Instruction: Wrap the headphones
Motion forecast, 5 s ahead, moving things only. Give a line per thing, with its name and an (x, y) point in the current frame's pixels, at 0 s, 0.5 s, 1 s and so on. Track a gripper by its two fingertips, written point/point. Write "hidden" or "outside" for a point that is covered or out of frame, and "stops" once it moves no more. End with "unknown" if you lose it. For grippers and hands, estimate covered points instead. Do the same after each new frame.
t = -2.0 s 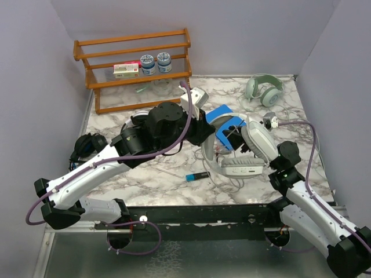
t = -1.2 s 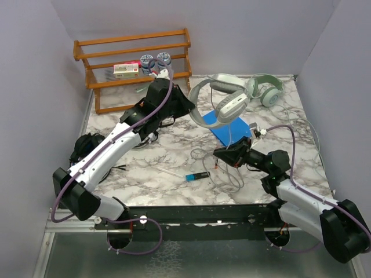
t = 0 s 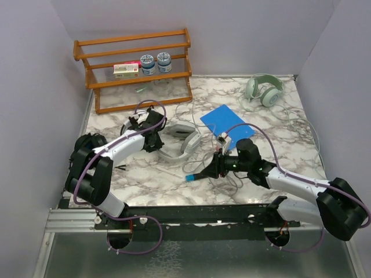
white-grey wired headphones: (180, 141) (181, 140) (181, 140) (181, 140) (183, 139) (189, 119) (192, 105) (203, 116) (204, 131) (204, 146) (206, 158)
robot's left gripper: (156, 148)/(157, 147) (156, 144)/(160, 142) (151, 152)/(169, 144) (151, 149)/(168, 142) (160, 147)/(164, 145) (158, 121)/(160, 120) (165, 106)/(167, 106) (181, 114)/(183, 114) (179, 128)/(181, 128) (179, 135)/(181, 136) (189, 139)/(191, 140)
robot's right gripper: (201, 173)/(204, 170) (210, 145)/(220, 141) (212, 144)/(222, 139) (212, 143)/(222, 138) (213, 143)/(223, 137) (227, 133)/(239, 128) (220, 138)/(236, 126) (213, 134)/(222, 125) (244, 109)/(245, 109) (231, 103)/(231, 103) (210, 116)/(211, 113)

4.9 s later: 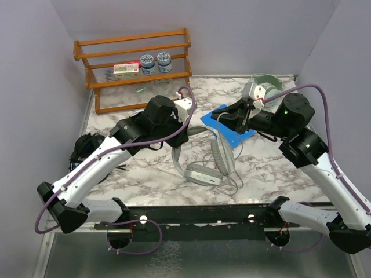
white-grey wired headphones: (205, 158) (211, 161) (216, 154) (223, 143) (226, 134) (226, 131) (225, 127) (204, 97) (189, 83) (178, 79) (173, 86)
robot's left gripper: (187, 139)/(189, 140) (199, 139)/(200, 141) (206, 134)/(208, 136) (209, 125)/(210, 126) (208, 119)/(209, 120) (207, 120)/(209, 121) (205, 118)/(207, 119) (179, 87)/(180, 87) (163, 95)/(165, 94) (159, 92)/(160, 91) (144, 97)/(146, 96)
robot's right gripper: (211, 115)/(212, 112) (210, 118)/(215, 113) (210, 136)/(216, 128) (200, 143)/(203, 134) (227, 130)/(241, 123) (210, 149)/(224, 135) (210, 133)/(214, 130) (204, 156)/(204, 155) (201, 165)/(201, 164) (183, 175)/(183, 174) (171, 151)/(171, 150)

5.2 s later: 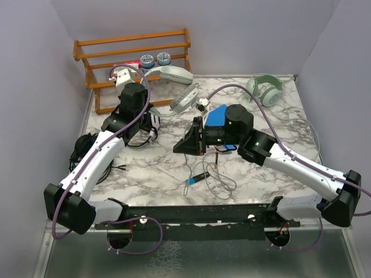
white-grey wired headphones: (172, 90) (170, 76) (178, 66) (192, 67) (189, 89) (185, 121) (184, 152) (185, 162) (187, 172) (190, 158) (190, 136)
robot's left gripper: (143, 98)/(145, 97) (144, 92)/(146, 90) (160, 87)/(161, 85) (158, 81)/(160, 79) (158, 95)/(160, 94) (164, 104)/(166, 105) (170, 124)/(171, 126) (179, 137)/(180, 139) (187, 146)/(188, 148) (192, 141)/(193, 142) (193, 124)/(193, 124)
robot's right gripper: (173, 150)/(173, 148) (178, 157)/(178, 156) (171, 186)/(171, 186) (162, 180)/(162, 180) (171, 154)/(171, 153) (195, 129)/(195, 128) (207, 119)/(208, 118) (208, 120)/(208, 119) (219, 119)/(223, 117) (225, 126)/(232, 122) (215, 135)/(219, 132)

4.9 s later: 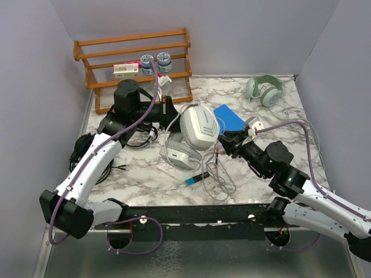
white-grey wired headphones: (190, 137) (192, 131) (194, 126) (192, 127) (191, 132) (190, 144) (192, 128) (189, 106) (177, 99) (169, 105) (168, 117)
robot's left gripper: (193, 126)/(193, 127) (190, 115)/(190, 115) (188, 121)/(189, 121) (186, 123)/(187, 123) (185, 125)/(186, 125) (179, 130)/(180, 131) (178, 121)/(179, 121) (170, 106)/(171, 105) (152, 105)/(154, 104) (139, 107)/(141, 106) (136, 106)/(139, 106)
robot's right gripper: (217, 134)/(222, 131) (207, 142)/(217, 135) (194, 140)/(210, 125) (184, 132)/(197, 116) (184, 114)/(184, 113) (211, 80)/(211, 80) (202, 117)/(202, 117) (189, 146)/(189, 144) (188, 163)/(188, 162) (186, 155)/(185, 154) (178, 142)/(178, 141)

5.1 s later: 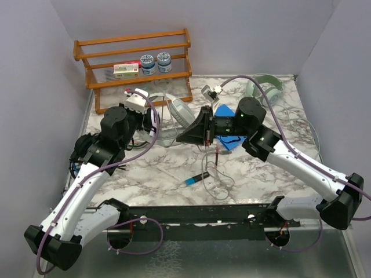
white-grey wired headphones: (168, 119) (172, 139) (172, 162) (178, 162) (186, 151) (194, 132) (200, 118) (188, 99) (172, 95) (172, 106) (176, 137)
robot's left gripper: (139, 106)/(141, 107) (152, 117)/(153, 119) (162, 134)/(163, 136) (165, 141)/(167, 142) (172, 129)/(174, 130) (175, 119)/(177, 119) (178, 112)/(180, 112) (170, 104)/(172, 103) (140, 103)/(142, 101) (140, 110)/(142, 109) (152, 118)/(154, 119)
robot's right gripper: (177, 139)/(177, 139) (186, 140)/(186, 139) (193, 128)/(195, 126) (202, 135)/(205, 132) (210, 155)/(224, 143) (202, 170)/(211, 156) (192, 175)/(193, 167) (189, 177)/(189, 177) (189, 165)/(189, 165) (185, 148)/(185, 148) (195, 131)/(196, 130)

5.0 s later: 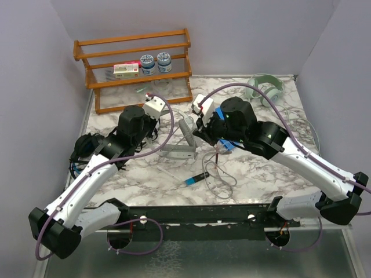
white-grey wired headphones: (176, 137) (174, 159) (180, 159) (182, 158) (188, 151) (203, 110) (178, 86) (172, 94) (173, 110) (174, 126) (177, 136)
robot's left gripper: (151, 118)/(153, 119) (161, 131)/(163, 133) (166, 132)/(167, 133) (166, 131)/(168, 133) (170, 130)/(172, 131) (182, 112)/(184, 111) (151, 99)/(153, 97) (140, 104)/(142, 103) (137, 107)/(140, 107) (145, 111)/(147, 111) (159, 114)/(161, 116)
robot's right gripper: (195, 131)/(195, 130) (205, 124)/(206, 122) (214, 127)/(214, 127) (252, 117)/(252, 117) (241, 128)/(241, 128) (213, 144)/(213, 144) (195, 156)/(195, 155) (189, 155)/(189, 154) (187, 149)/(188, 148) (177, 159)/(178, 159) (187, 137)/(187, 136)

